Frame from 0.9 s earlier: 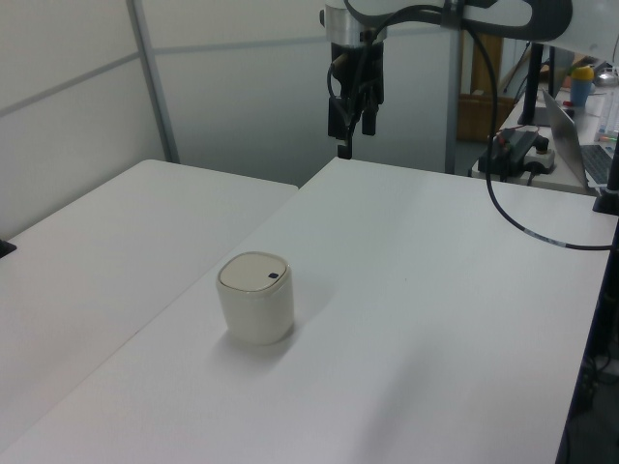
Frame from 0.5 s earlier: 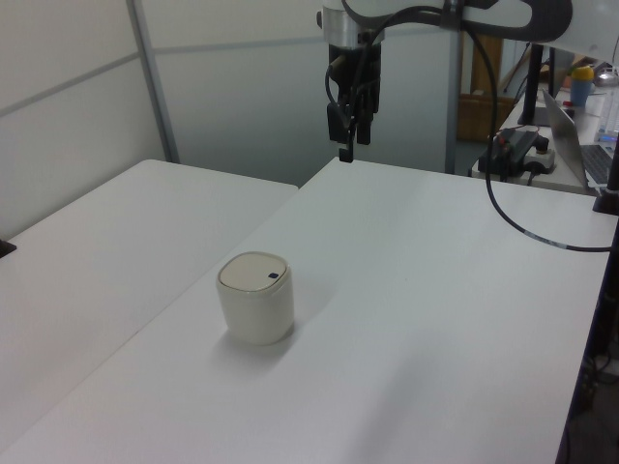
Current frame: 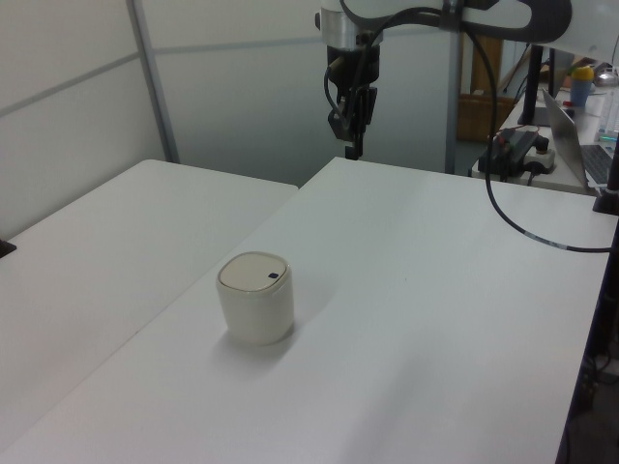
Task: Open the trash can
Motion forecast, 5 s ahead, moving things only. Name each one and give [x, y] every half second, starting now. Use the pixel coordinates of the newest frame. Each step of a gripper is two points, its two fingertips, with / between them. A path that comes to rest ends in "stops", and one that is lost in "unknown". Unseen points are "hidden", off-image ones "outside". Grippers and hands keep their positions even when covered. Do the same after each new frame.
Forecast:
gripper: [356, 154]/[352, 159] [345, 169]/[345, 170] [308, 205]/[307, 206] [286, 251]/[285, 251] [278, 275]/[277, 275] [276, 274]/[276, 274] [276, 261]/[276, 261] [290, 226]/[290, 226] [328, 195]/[324, 201] [343, 177]/[328, 196] [345, 168]/[325, 192]

